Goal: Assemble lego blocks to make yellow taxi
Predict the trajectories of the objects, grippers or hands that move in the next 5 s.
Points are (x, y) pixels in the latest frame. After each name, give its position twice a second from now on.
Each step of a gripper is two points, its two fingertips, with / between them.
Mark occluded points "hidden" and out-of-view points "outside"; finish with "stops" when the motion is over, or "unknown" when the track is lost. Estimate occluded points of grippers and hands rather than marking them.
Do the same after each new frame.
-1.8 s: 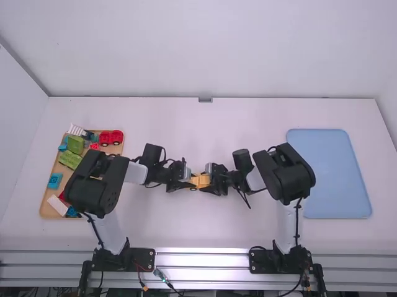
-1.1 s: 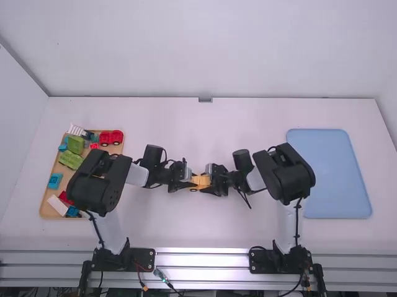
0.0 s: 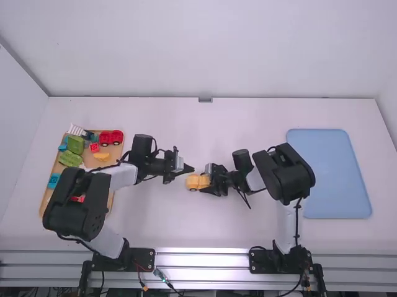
robot's left gripper: (194, 169)/(194, 171) (195, 181)/(195, 181) (197, 181)/(197, 181) (199, 180)/(199, 180) (176, 129)/(183, 155) (155, 127)/(170, 143) (128, 142)/(150, 140) (92, 150)/(114, 136) (98, 159)/(114, 142) (98, 162)/(108, 146) (106, 164)/(110, 153)
robot's right gripper: (200, 189)/(201, 176) (200, 189)/(201, 176) (200, 189)/(201, 176) (201, 189)/(202, 176) (200, 191)/(201, 174) (205, 188)/(211, 168) (217, 175)/(225, 151) (219, 167)/(229, 143) stops

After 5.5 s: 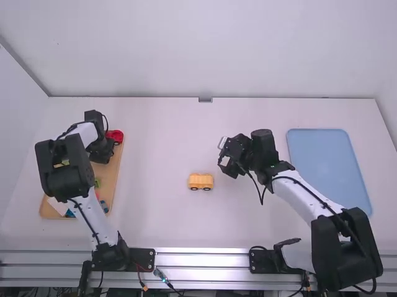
yellow curved lego brick: hidden hidden hidden hidden (147, 111) (171, 124) (188, 129) (189, 127) (190, 127) (193, 128) (199, 129)
robot's left gripper: (105, 163)/(108, 155) (106, 162)/(107, 157) (106, 161)/(107, 157) (102, 137)/(105, 134) (159, 120)/(163, 120) (186, 134)/(189, 136) (188, 131)/(192, 133) (189, 131)/(193, 133) (191, 132)/(194, 134) (190, 131)/(196, 135) (182, 136)/(203, 146)
robot's right gripper: (219, 164)/(229, 140) (219, 164)/(229, 141) (218, 163)/(229, 140) (212, 137)/(231, 120) (208, 130)/(220, 117) (195, 133)/(203, 120) (192, 129)/(199, 121) (187, 131)/(193, 124) (187, 130)/(192, 124) (187, 128)/(191, 125) (196, 123)/(200, 119)

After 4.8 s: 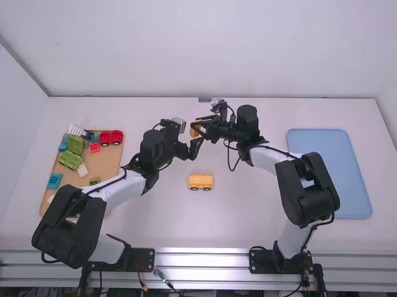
yellow curved lego brick: (195, 129) (207, 129) (203, 137) (199, 143) (198, 143) (198, 143) (189, 151) (177, 161) (166, 177) (172, 184) (171, 183)
robot's left gripper: (182, 130)/(203, 139) (184, 129)/(197, 145) (195, 131)/(196, 152) (198, 138)/(197, 153) (201, 143)/(201, 151) (201, 144)/(201, 150) (200, 144)/(200, 149) (173, 165)/(174, 171) (162, 176)/(161, 182) (168, 180)/(168, 186) (169, 169)/(168, 193)
robot's right gripper: (192, 124)/(196, 121) (203, 127)/(205, 122) (200, 140)/(198, 133) (198, 143)/(196, 136) (196, 144)/(194, 137) (196, 145)/(194, 135) (200, 144)/(199, 123) (217, 128)/(229, 118) (218, 125)/(232, 115) stops

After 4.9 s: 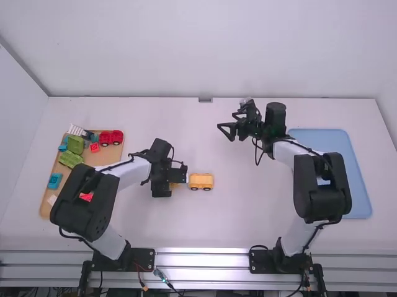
robot's left gripper: (168, 170)/(168, 193) (172, 167)/(168, 192) (172, 166)/(171, 191) (168, 166)/(170, 190) (171, 169)/(170, 192) (171, 165)/(171, 188) (171, 168)/(172, 190) (171, 167)/(172, 190) (172, 167)/(172, 190) (172, 170)/(172, 192) (173, 178)/(173, 189)
robot's right gripper: (218, 125)/(232, 114) (218, 125)/(232, 114) (218, 124)/(232, 114) (216, 130)/(230, 118) (211, 154)/(219, 138) (201, 148)/(213, 129) (206, 141)/(221, 124) (210, 154)/(221, 136) (209, 168)/(220, 146) (208, 186)/(213, 163) (209, 184)/(214, 162)

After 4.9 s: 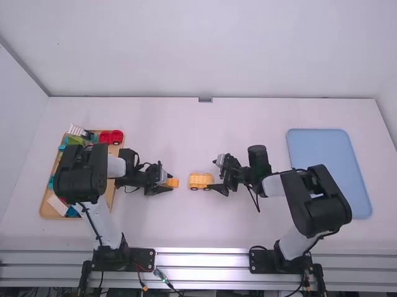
yellow curved lego brick: (171, 183) (171, 183) (172, 183) (173, 185) (175, 184) (185, 179) (192, 178) (196, 177) (197, 174) (199, 176) (200, 177)
robot's left gripper: (173, 178)/(173, 189) (173, 179)/(173, 190) (173, 180)/(173, 187) (175, 182)/(174, 188) (176, 181)/(175, 188) (186, 177)/(185, 184) (194, 175)/(192, 181) (197, 175)/(196, 181) (198, 170)/(198, 177) (197, 174)/(198, 180) (201, 177)/(201, 183)
robot's right gripper: (207, 185)/(213, 162) (209, 184)/(215, 162) (209, 184)/(214, 162) (204, 189)/(209, 166) (204, 194)/(207, 171) (203, 192)/(205, 169) (203, 193)/(204, 172) (201, 188)/(202, 172) stops

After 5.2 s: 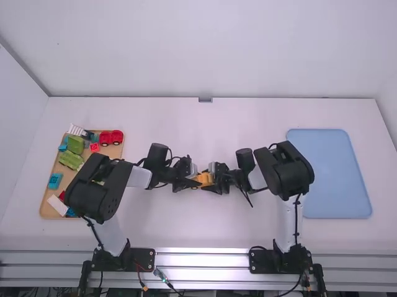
yellow lego car body: (201, 181) (201, 181) (202, 181) (203, 180) (203, 180) (203, 180) (202, 181) (201, 181) (201, 181) (218, 161) (244, 137)
yellow curved lego brick: (200, 178) (201, 178) (202, 177) (203, 177) (203, 177) (203, 177) (202, 177) (201, 178) (201, 178) (218, 157) (246, 133)
robot's left gripper: (201, 176)/(201, 183) (201, 173)/(202, 180) (201, 175)/(201, 182) (204, 175)/(204, 182) (204, 175)/(204, 182) (204, 175)/(204, 181) (204, 176)/(205, 187) (203, 176)/(204, 185) (193, 166)/(196, 184) (161, 140)/(172, 163) (149, 130)/(166, 147)
robot's right gripper: (202, 187)/(202, 174) (202, 189)/(202, 175) (202, 189)/(202, 175) (203, 187)/(203, 174) (203, 187)/(204, 173) (203, 187)/(204, 173) (202, 189)/(202, 175) (202, 189)/(202, 175) (202, 189)/(202, 175) (206, 170)/(209, 157) (271, 143)/(284, 140)

